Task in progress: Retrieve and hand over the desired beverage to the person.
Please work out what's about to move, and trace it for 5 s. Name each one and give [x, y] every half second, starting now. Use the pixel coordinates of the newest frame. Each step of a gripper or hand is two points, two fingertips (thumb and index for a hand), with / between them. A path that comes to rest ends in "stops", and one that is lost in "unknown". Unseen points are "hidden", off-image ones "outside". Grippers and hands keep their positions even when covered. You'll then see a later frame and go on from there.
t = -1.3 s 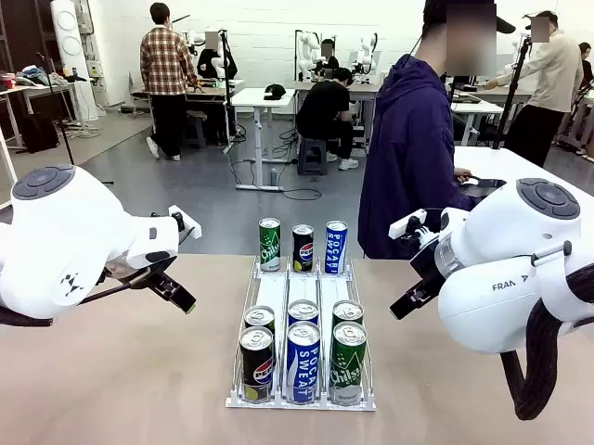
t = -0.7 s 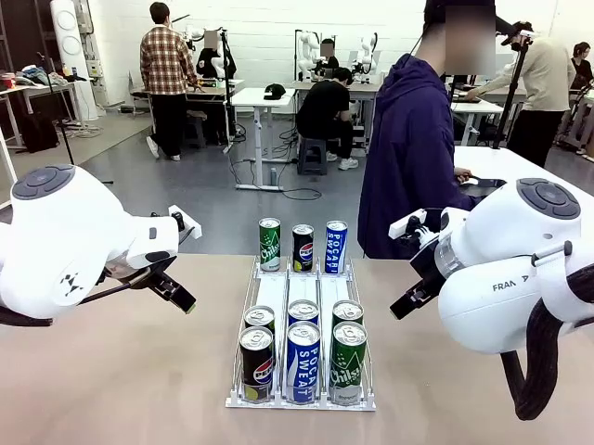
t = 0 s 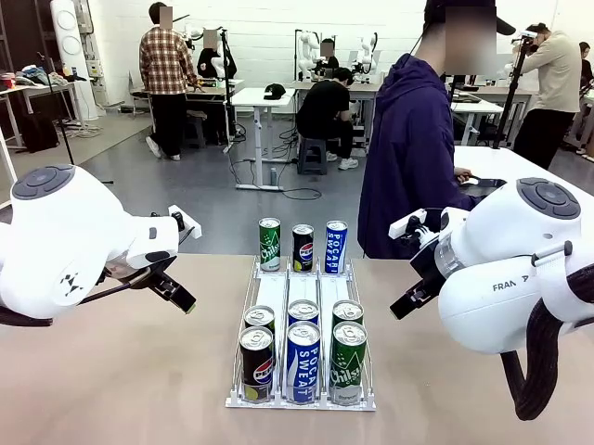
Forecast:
black serving tray: [501, 199] [501, 199] [501, 199] [501, 199] [501, 199] [501, 199] [489, 198] [478, 197] [466, 197] [418, 191] [358, 180]
hand on the left: outside outside outside [523, 210]/[527, 218] [523, 210]/[528, 218] [523, 210]/[527, 218] [493, 206]/[495, 215] [463, 202]/[463, 212] [433, 198]/[432, 209] [368, 184]/[367, 196] [299, 165]/[296, 180]
hand on the right: [471, 173]/[464, 181] outside outside outside outside [470, 172]/[463, 180] [475, 172]/[469, 180] [481, 172]/[475, 181] [487, 172]/[481, 182] [460, 176]/[453, 184] [416, 174]/[410, 182]
robot's left gripper: [189, 310]/[160, 289] [189, 310]/[160, 289] [177, 256]/[147, 229] [133, 223]/[101, 194] [119, 225]/[93, 198] [25, 183]/[33, 180] outside outside stops
robot's right gripper: [427, 296]/[396, 317] [427, 296]/[396, 317] [450, 224]/[415, 252] [473, 164]/[430, 199] [480, 172]/[440, 199] [589, 150]/[551, 152] outside outside stops

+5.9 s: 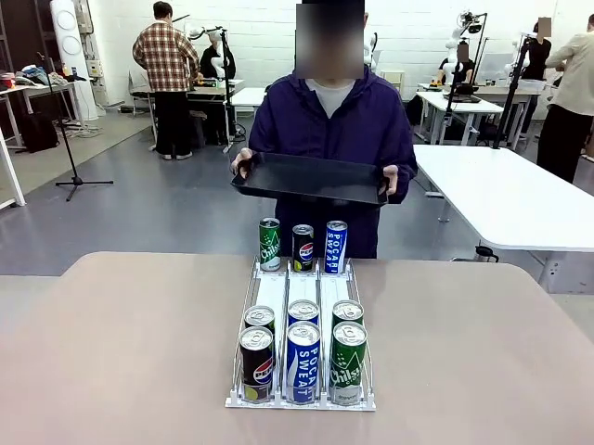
black serving tray: [313, 180] [306, 187] [295, 192] [296, 193] [301, 190] stops
black Pepsi can: [303, 248] [303, 248] [303, 248] [303, 248] [303, 248] [303, 248] [303, 248] [303, 245] [303, 228] [307, 187] [309, 164]
hand on the left: [251, 155]/[244, 174] [239, 162]/[234, 183] [226, 169]/[221, 190] [226, 170]/[223, 192] [232, 173]/[230, 191] [237, 174]/[237, 188] stops
hand on the right: [385, 170]/[382, 192] [383, 174]/[381, 196] [370, 177]/[370, 199] [370, 176]/[370, 199] [371, 175]/[371, 196] [368, 177]/[380, 191] [338, 199]/[351, 211] [301, 223]/[304, 237] [300, 205]/[303, 218] [304, 161]/[307, 173] [306, 136]/[309, 149]

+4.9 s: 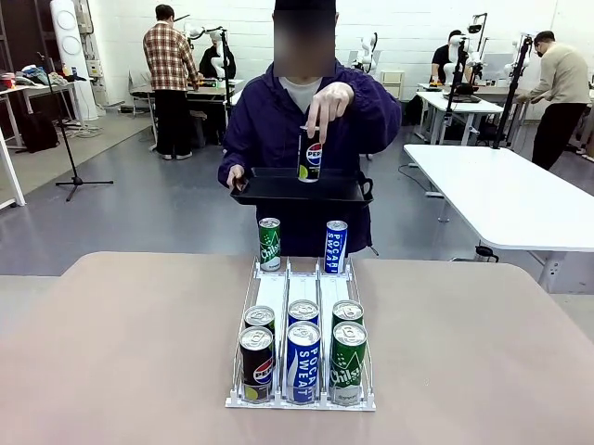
black Pepsi can: [310, 154] [304, 207] [302, 243] [302, 249] stops
hand on the right: [307, 125]/[310, 137] [303, 182]/[304, 196] [298, 220]/[300, 235] [329, 211]/[337, 228] [373, 185]/[388, 204] [371, 181]/[377, 199] [370, 177]/[367, 193] [373, 176]/[368, 191] [379, 175]/[372, 189] stops
robot's left gripper: outside outside outside outside outside outside [105, 278]/[58, 251] [169, 354]/[113, 330] [176, 356]/[122, 331] [174, 356]/[119, 331] [230, 370]/[164, 354]

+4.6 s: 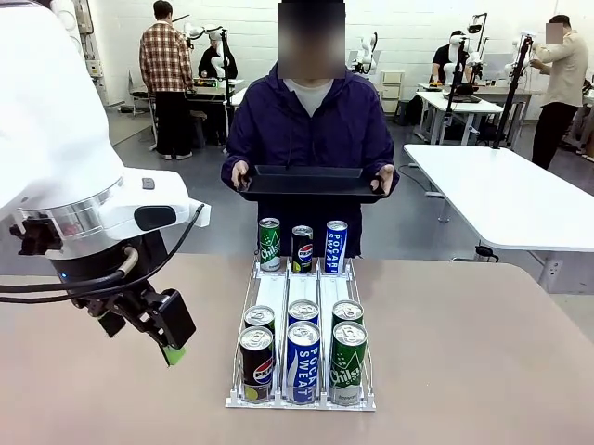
robot's left gripper: [174, 356]/[119, 331] [254, 368]/[185, 357] [299, 339]/[238, 334] [290, 329]/[234, 317] [287, 329]/[232, 324] [282, 324]/[227, 320] [279, 326]/[225, 323] [276, 331]/[223, 328] [278, 338]/[224, 334] stops

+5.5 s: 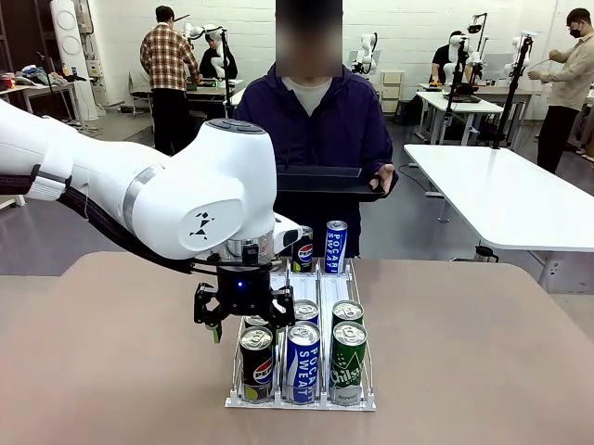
black serving tray: [309, 183] [309, 183] [309, 183] [309, 183] [310, 183] [309, 183] [307, 183] [304, 201] [301, 220] [298, 238] [300, 237]
black Pepsi can: [257, 364] [255, 364] [253, 364] [248, 357] [221, 318] [238, 275] [291, 241] [296, 240] [301, 240] [305, 239] [301, 229]
black Pepsi can: [260, 341] [260, 341] [260, 341] [258, 355] [256, 364] stops
hand on the left: outside outside outside outside [245, 167]/[242, 182] [241, 167]/[239, 182] [234, 167]/[234, 183] [222, 183]/[224, 202] [210, 199]/[213, 222] [199, 215]/[203, 241] [201, 214]/[206, 240]
hand on the right: [379, 172]/[373, 187] [379, 172]/[373, 187] [379, 172]/[373, 187] [379, 172]/[373, 187] [376, 167]/[374, 187] [376, 162]/[376, 186] [379, 159]/[378, 186] [383, 178]/[383, 206] [388, 197]/[388, 225] [393, 216]/[394, 244] [395, 215]/[395, 243]
robot's left gripper: [274, 342]/[221, 339] [255, 349]/[246, 349] [268, 348]/[235, 347] [266, 345]/[233, 341] [237, 309]/[195, 297] [244, 233]/[195, 225] [317, 212]/[267, 209] [330, 212]/[281, 208] stops

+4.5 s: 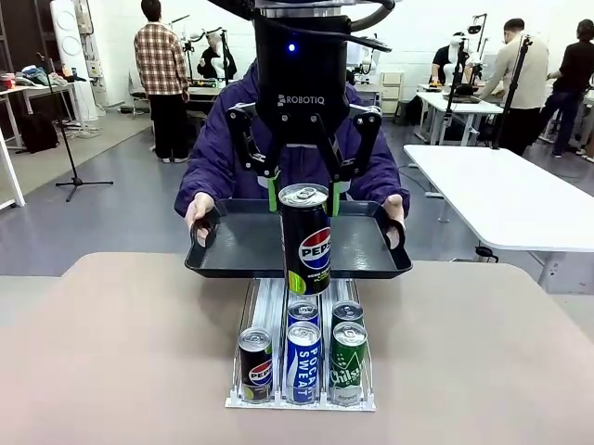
black serving tray: [298, 238] [300, 237] [303, 235] [306, 233] [308, 231] [308, 229] stops
black Pepsi can: [305, 239] [301, 229] [296, 219] [284, 193] [264, 157] [253, 150] [258, 155] [267, 164] [266, 179] [260, 191] [257, 198]
hand on the left: [199, 215]/[203, 241] [201, 214]/[206, 240] [204, 212]/[209, 238] [207, 210]/[212, 235] [211, 206]/[215, 232] [212, 204]/[215, 230] [212, 204]/[215, 230] [212, 204]/[216, 230] stops
hand on the right: [393, 216]/[394, 244] [395, 215]/[395, 243] [398, 215]/[397, 242] [400, 213]/[400, 240] [402, 210]/[402, 238] [402, 209]/[402, 236] stops
robot's left gripper: [329, 211]/[280, 207] [329, 211]/[280, 207] [329, 211]/[280, 207] [302, 163]/[262, 163] [274, 133]/[239, 132] [269, 130]/[235, 129] [270, 132]/[236, 131] [282, 145]/[252, 145] [279, 165]/[251, 164] [272, 175]/[244, 174] [271, 186]/[243, 184]

